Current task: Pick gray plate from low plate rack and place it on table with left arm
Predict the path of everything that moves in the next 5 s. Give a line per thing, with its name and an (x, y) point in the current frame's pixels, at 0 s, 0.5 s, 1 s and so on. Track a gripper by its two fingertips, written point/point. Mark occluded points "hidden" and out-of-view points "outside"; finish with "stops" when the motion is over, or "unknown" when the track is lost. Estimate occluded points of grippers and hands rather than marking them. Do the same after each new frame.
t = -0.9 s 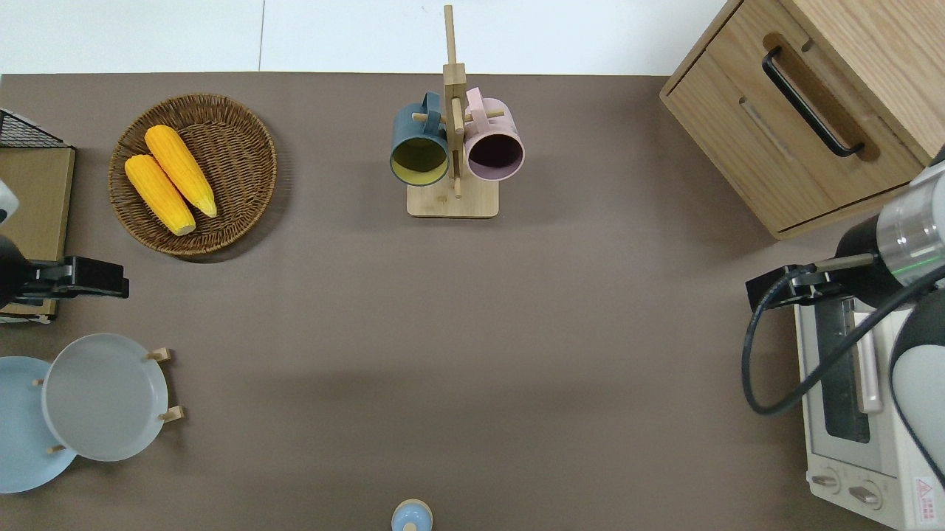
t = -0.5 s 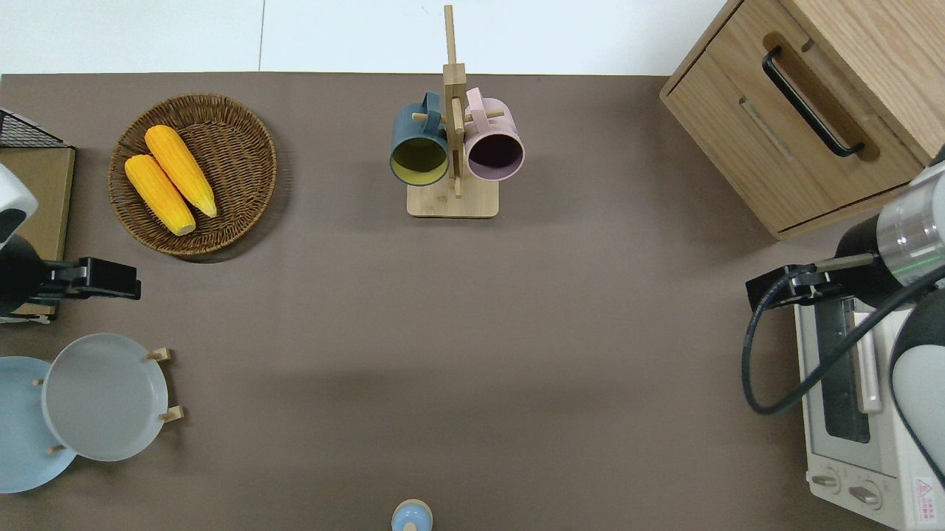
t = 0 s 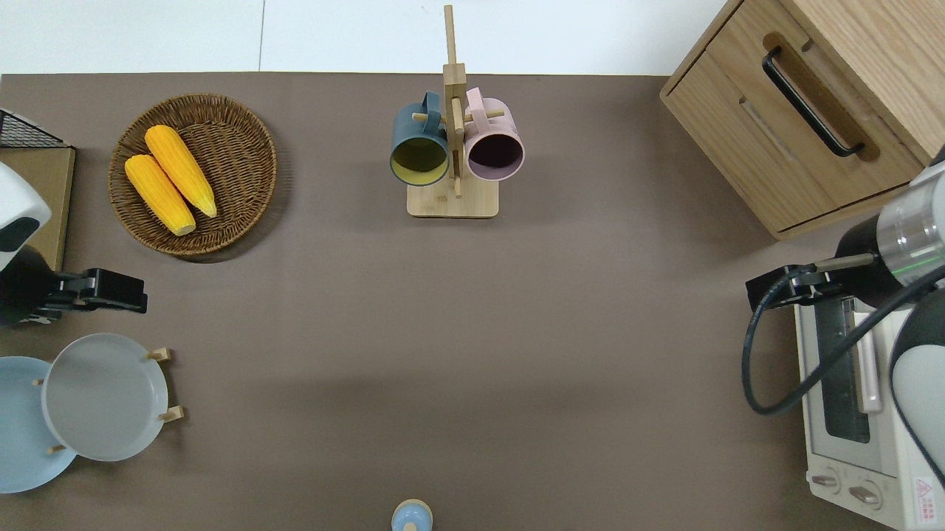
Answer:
gray plate: (105, 397) (105, 397) (105, 397) (105, 397) (105, 397) (105, 397) (105, 397) (105, 397) (86, 402) (87, 407) (162, 401)
left gripper: (143, 291)/(146, 302) (145, 297)/(148, 309) (154, 352)/(156, 359) (158, 378)/(158, 381) (129, 381)/(129, 384) (100, 383)/(100, 386) (82, 384)/(82, 388) (79, 381)/(79, 387) (54, 382)/(55, 389) (49, 384)/(50, 391) (127, 381)/(126, 386)

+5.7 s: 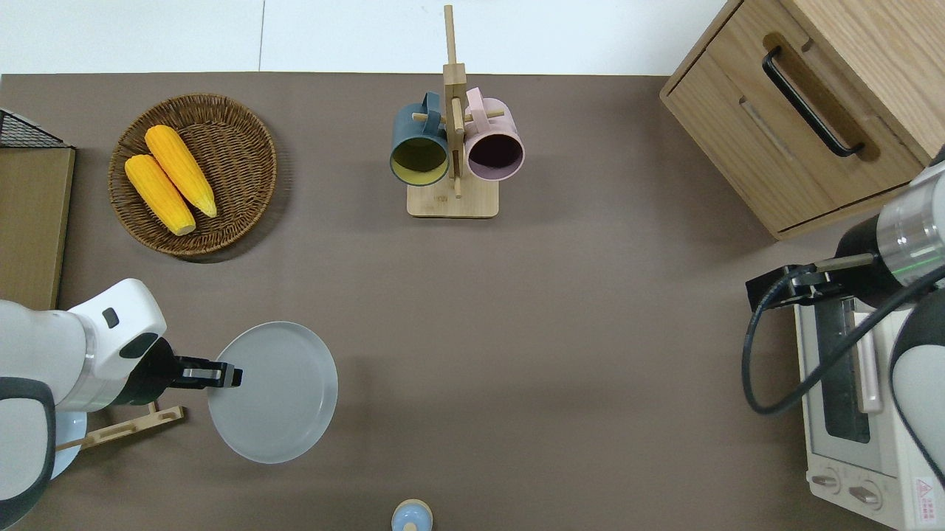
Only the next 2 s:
gray plate: (272, 392) (274, 392) (282, 395) (288, 395) (291, 394)

